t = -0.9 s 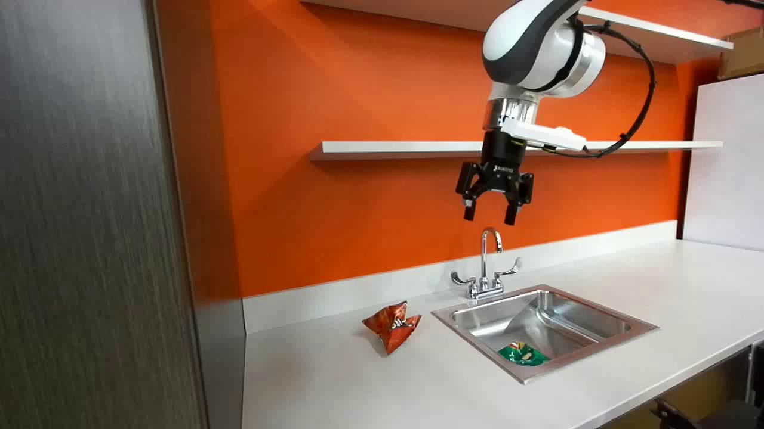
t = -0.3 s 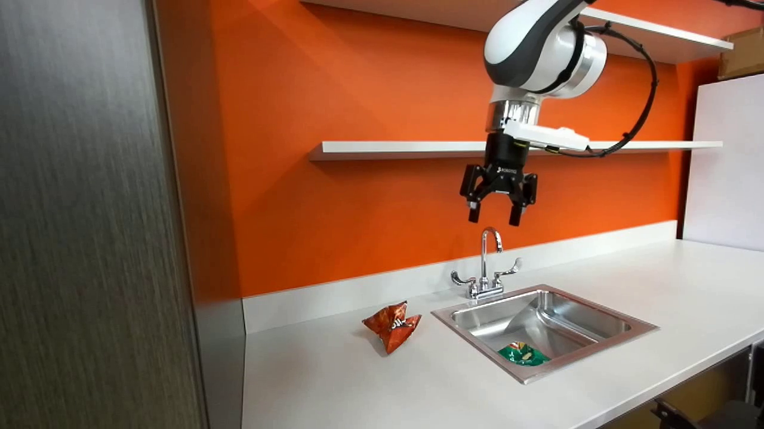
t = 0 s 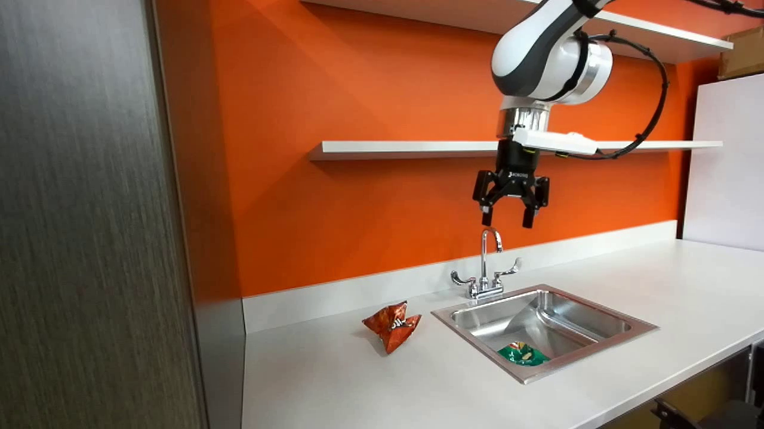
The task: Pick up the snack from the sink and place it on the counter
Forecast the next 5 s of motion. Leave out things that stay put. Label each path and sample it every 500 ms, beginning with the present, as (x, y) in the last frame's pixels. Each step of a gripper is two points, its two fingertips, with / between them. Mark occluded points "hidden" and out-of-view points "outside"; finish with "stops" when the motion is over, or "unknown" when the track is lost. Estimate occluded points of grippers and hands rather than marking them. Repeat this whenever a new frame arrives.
gripper: (525, 227)/(489, 226) (538, 242)/(502, 240) (551, 270)/(516, 269) (554, 294)/(522, 294) (550, 313)/(519, 315) (538, 331)/(509, 333) (537, 344)/(508, 347) (537, 349)/(508, 353) (535, 352)/(509, 356) (526, 357)/(516, 358) (519, 353)/(518, 354)

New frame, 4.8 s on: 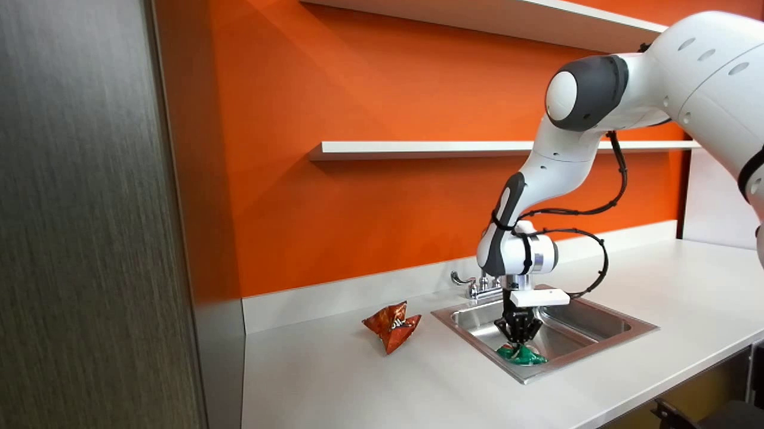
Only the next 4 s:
green snack bag: (522, 359) (518, 348) (513, 333) (501, 316) (477, 320) (449, 344) (449, 354) stops
gripper: (521, 355)/(518, 356) (517, 349)/(516, 349) (511, 324)/(511, 324) (503, 304)/(503, 304) (472, 308)/(472, 308) (445, 333)/(445, 334) (445, 342)/(440, 345) (448, 312)/(428, 322) (461, 288)/(433, 298)

